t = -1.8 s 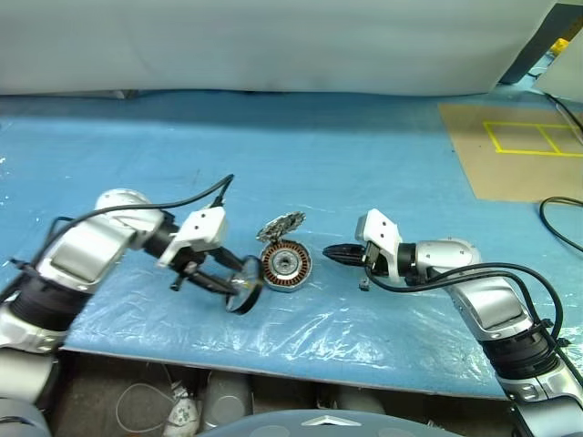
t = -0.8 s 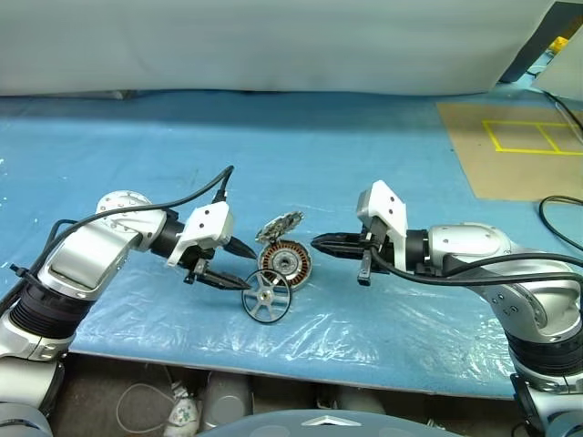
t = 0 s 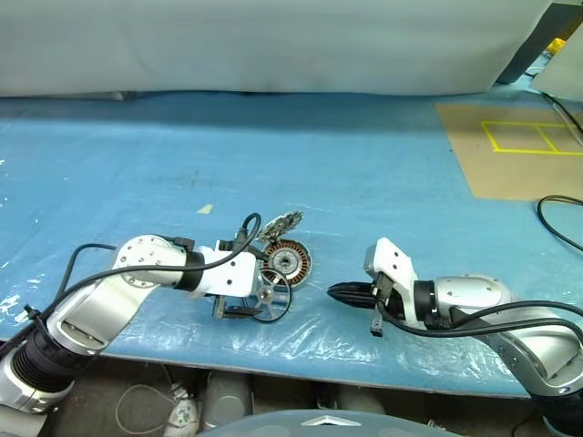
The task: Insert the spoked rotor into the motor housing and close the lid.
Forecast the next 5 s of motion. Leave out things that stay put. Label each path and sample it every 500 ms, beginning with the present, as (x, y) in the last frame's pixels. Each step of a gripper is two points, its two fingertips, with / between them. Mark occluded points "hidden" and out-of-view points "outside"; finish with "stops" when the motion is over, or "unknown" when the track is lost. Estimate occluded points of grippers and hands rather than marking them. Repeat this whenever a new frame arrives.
spoked rotor: (267, 296) (270, 297) (273, 298) (273, 298) (273, 298) (273, 298) (273, 298) (268, 297) (266, 295) (273, 290) (275, 287)
round metal motor lid: (280, 227) (278, 227) (277, 228) (277, 228) (276, 228) (277, 228) (276, 228) (270, 229) (268, 228) (271, 223) (271, 220)
left gripper: (269, 259)/(261, 312) (268, 262)/(263, 310) (267, 265)/(264, 307) (267, 261)/(264, 303) (269, 256)/(266, 301) (275, 275)/(271, 321) (272, 273)/(268, 313) (272, 277)/(269, 307) (268, 277)/(265, 302) (273, 272)/(270, 297) (276, 270)/(273, 292)
right gripper: (328, 290)/(327, 292) (332, 294)/(331, 296) (335, 298)/(334, 301) (338, 297)/(337, 300) (345, 303)/(344, 305) (343, 301)/(342, 304) (342, 305)/(341, 308) (320, 296)/(319, 298) (306, 282)/(305, 284) (320, 281)/(319, 284) (326, 279)/(325, 282)

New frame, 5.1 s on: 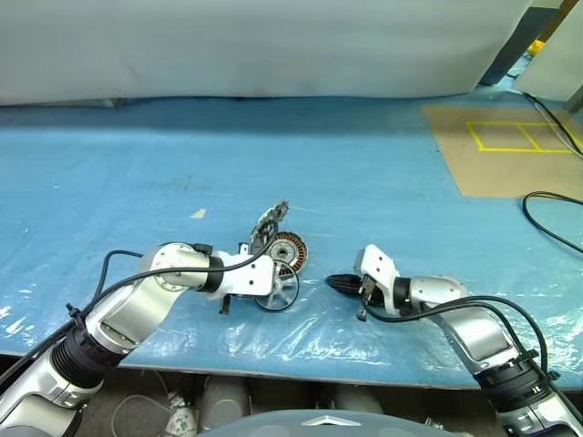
spoked rotor: (275, 286) (286, 282) (296, 279) (302, 277) (303, 276) (305, 274) (307, 272) (306, 271) (302, 271) stops
round metal motor lid: (271, 219) (271, 217) (271, 215) (272, 214) (274, 212) (276, 211) (278, 210) (276, 210) (270, 210) stops
left gripper: (276, 269)/(273, 290) (273, 265)/(271, 283) (270, 260)/(268, 276) (271, 253)/(270, 269) (271, 231)/(269, 247) (246, 245)/(247, 259) (221, 259)/(226, 270) (239, 264)/(243, 275) (257, 277)/(261, 289) (260, 284)/(263, 296) (261, 286)/(265, 298)
right gripper: (326, 279)/(325, 281) (328, 279)/(327, 281) (330, 279)/(329, 281) (332, 276)/(332, 279) (332, 272)/(332, 277) (322, 256)/(325, 276) (313, 241)/(318, 275) (303, 244)/(313, 282) (299, 249)/(316, 283) (291, 248)/(307, 279) (286, 251)/(304, 278)

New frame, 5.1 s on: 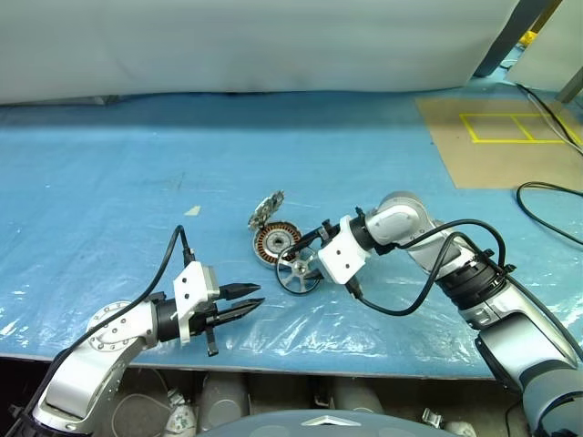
spoked rotor: (298, 269) (297, 269) (292, 256) (285, 232) (279, 216) (283, 228) (280, 233) (282, 227) (287, 226) (295, 230) (293, 232)
left gripper: (261, 287)/(265, 299) (263, 288)/(267, 299) (260, 281)/(264, 293) (254, 272)/(259, 284) (249, 265)/(254, 276) (248, 263)/(251, 274) (247, 263)/(251, 274) (249, 265)/(253, 276) (251, 267)/(255, 278) (255, 268)/(259, 279) (256, 264)/(260, 275)
right gripper: (285, 252)/(303, 278) (289, 258)/(300, 274) (287, 245)/(294, 258) (284, 220)/(288, 235) (282, 203)/(283, 218) (285, 219)/(284, 229) (282, 225)/(281, 234) (284, 219)/(283, 228) (290, 217)/(289, 227) (298, 222)/(297, 230) (298, 222)/(295, 232)

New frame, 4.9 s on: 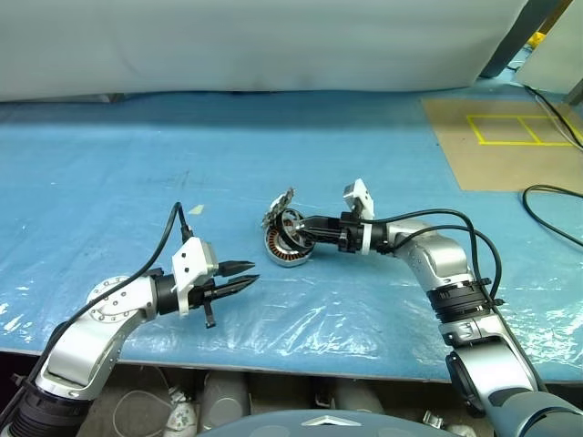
round metal motor lid: (277, 208) (276, 208) (276, 208) (276, 208) (277, 208) (280, 208) (281, 208) (296, 219) (300, 232) (300, 237) (299, 236)
left gripper: (256, 264)/(260, 275) (256, 264)/(260, 275) (257, 261)/(261, 272) (256, 253)/(261, 264) (249, 246)/(253, 257) (240, 177)/(247, 184) (281, 178)/(286, 186) (302, 196)/(305, 205) (312, 223)/(314, 234) (308, 245)/(308, 256) (294, 251)/(295, 262)
right gripper: (297, 222)/(295, 230) (301, 220)/(293, 237) (295, 220)/(287, 240) (283, 227)/(280, 241) (281, 234)/(280, 238) (286, 241)/(284, 245) (312, 269)/(311, 273) (318, 271)/(317, 274) (326, 275)/(325, 278) (323, 269)/(322, 272) (318, 252)/(316, 258)

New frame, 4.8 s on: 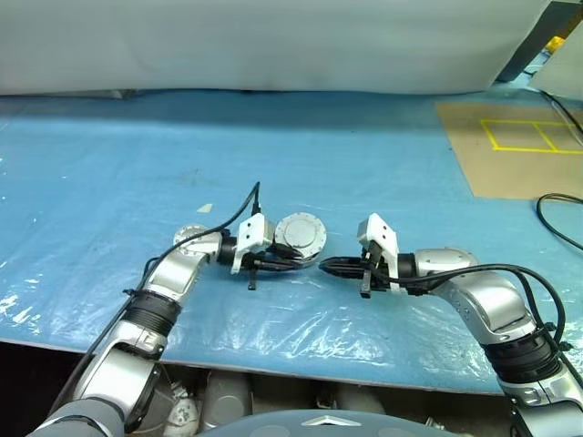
round metal motor lid: (300, 237) (297, 236) (295, 236) (293, 237) (292, 240) (289, 240) (284, 240) (275, 240) (271, 233) (269, 237) (274, 239)
motor housing with copper coils: (297, 245) (295, 245) (293, 245) (291, 245) (291, 245) (288, 246) (283, 245) (275, 244) (271, 239) (270, 241) (274, 244)
left gripper: (303, 255)/(303, 266) (281, 246)/(283, 257) (263, 242)/(267, 253) (254, 246)/(259, 256) (255, 247)/(260, 257) (253, 248)/(259, 258) (250, 250)/(256, 259) stops
right gripper: (320, 263)/(319, 266) (315, 235)/(311, 246) (306, 217)/(298, 239) (291, 215)/(279, 248) (289, 219)/(280, 251) (286, 220)/(278, 249) (280, 220)/(272, 250) (271, 221)/(263, 250) (269, 214)/(260, 241) (267, 218)/(258, 245) (271, 221)/(261, 247)

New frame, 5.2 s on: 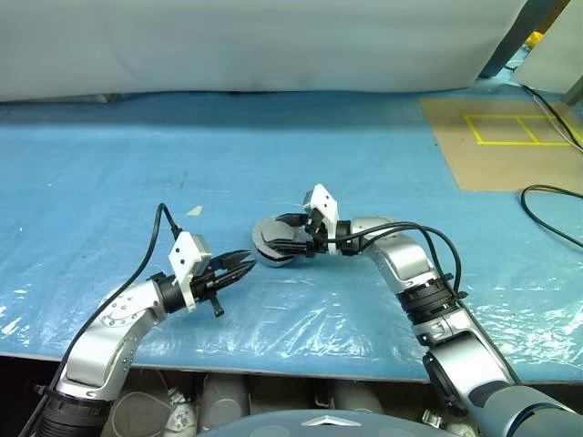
left gripper: (251, 252)/(257, 261) (254, 251)/(259, 261) (255, 252)/(260, 261) (254, 252)/(260, 262) (254, 253)/(260, 263) (241, 259)/(247, 268) (241, 254)/(248, 263) (249, 247)/(255, 255) (256, 239)/(262, 246) (260, 239)/(263, 245) (261, 239)/(264, 242)
right gripper: (274, 218)/(265, 243) (274, 218)/(265, 245) (274, 218)/(265, 246) (274, 219)/(264, 246) (272, 219)/(264, 248) (273, 219)/(264, 248) (273, 220)/(264, 249) (273, 222)/(264, 251) stops

